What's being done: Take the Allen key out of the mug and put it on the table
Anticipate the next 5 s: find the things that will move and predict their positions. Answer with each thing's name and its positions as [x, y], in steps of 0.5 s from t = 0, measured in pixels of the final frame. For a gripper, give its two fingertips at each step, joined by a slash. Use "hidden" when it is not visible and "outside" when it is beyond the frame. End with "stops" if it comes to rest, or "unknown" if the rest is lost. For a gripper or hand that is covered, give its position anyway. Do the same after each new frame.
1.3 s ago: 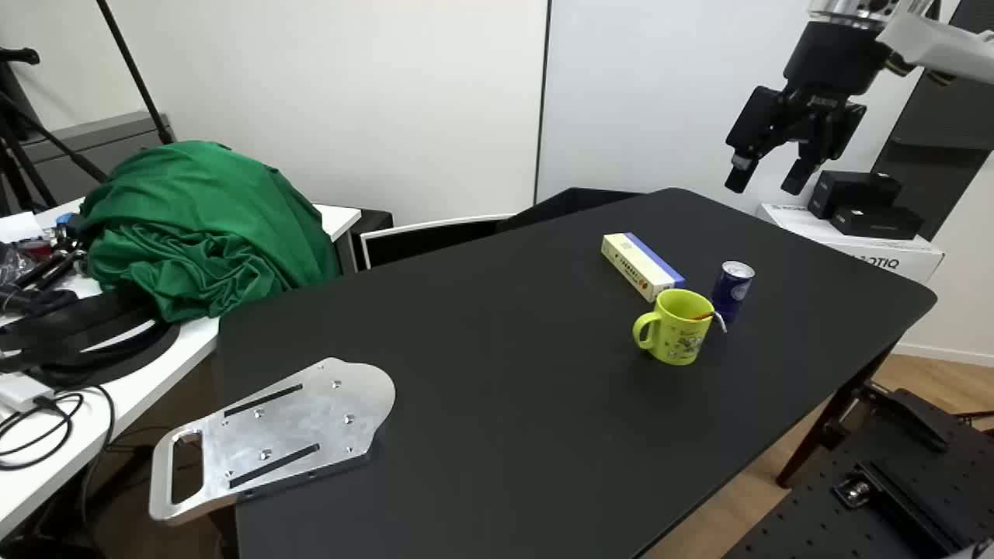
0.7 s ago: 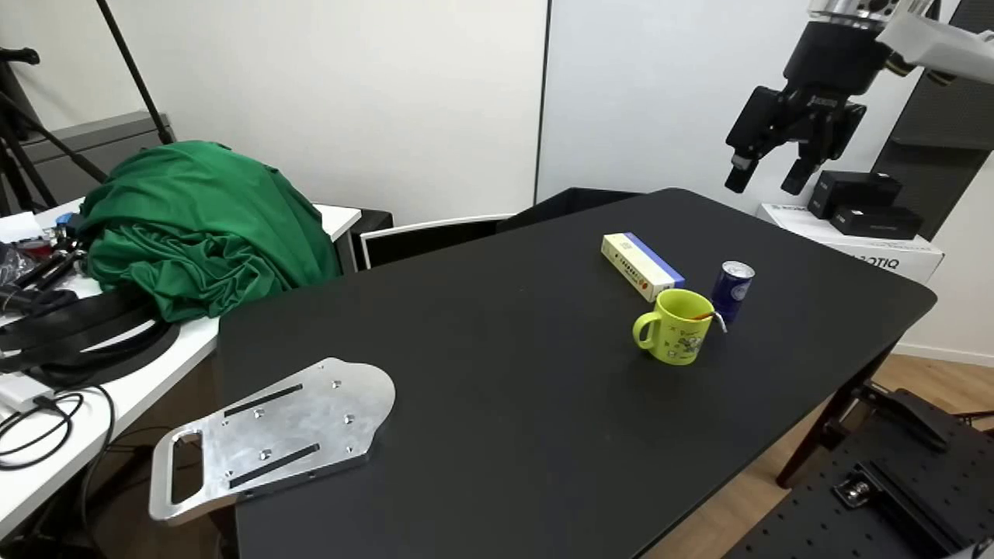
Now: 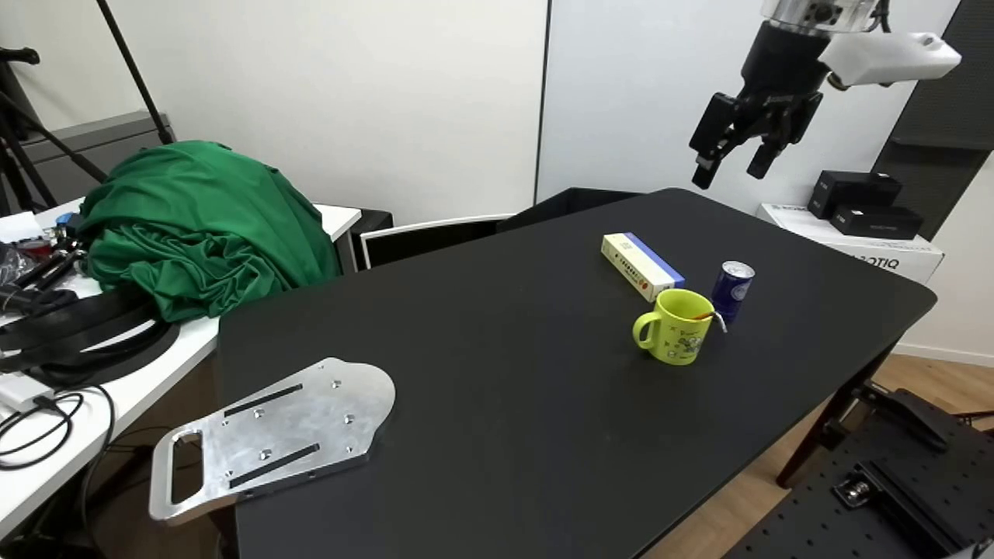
orange Allen key: [694, 323] [694, 323] [694, 323] [694, 323] [694, 323] [694, 323] [694, 323] [694, 323] [688, 314] [669, 281] [655, 234]
lime green mug: [676, 326] [676, 326] [676, 326] [676, 326] [676, 326] [676, 326] [676, 326] [676, 326] [671, 323] [656, 313] [651, 309]
gripper: [753, 173]/[703, 182] [707, 187]/[658, 208] [723, 215]/[673, 242] [729, 256]/[680, 279] [730, 287]/[679, 306] [730, 299]/[678, 314] [734, 305]/[681, 318] [720, 318]/[691, 326] [703, 317]/[698, 318] [683, 281]/[678, 281] [673, 230]/[667, 230]

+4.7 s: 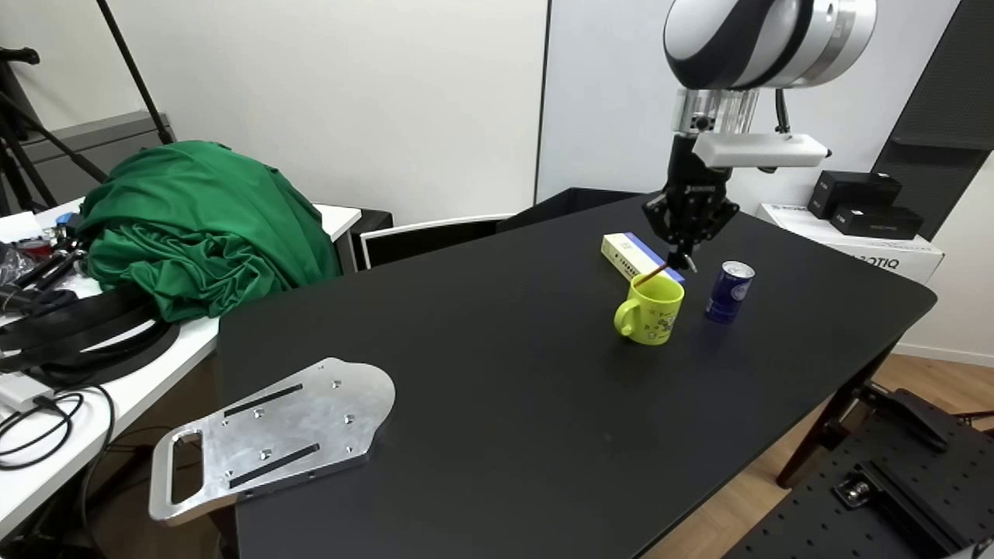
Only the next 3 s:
orange Allen key: [663, 270] [648, 234] [620, 256] [583, 300] [539, 320] [548, 340] [575, 351]
gripper: [679, 266]/[674, 266] [669, 214]/[663, 213] [645, 254]/[639, 254] [598, 300]/[593, 300] [552, 323]/[548, 324] [568, 356]/[563, 357] [596, 370]/[591, 372]

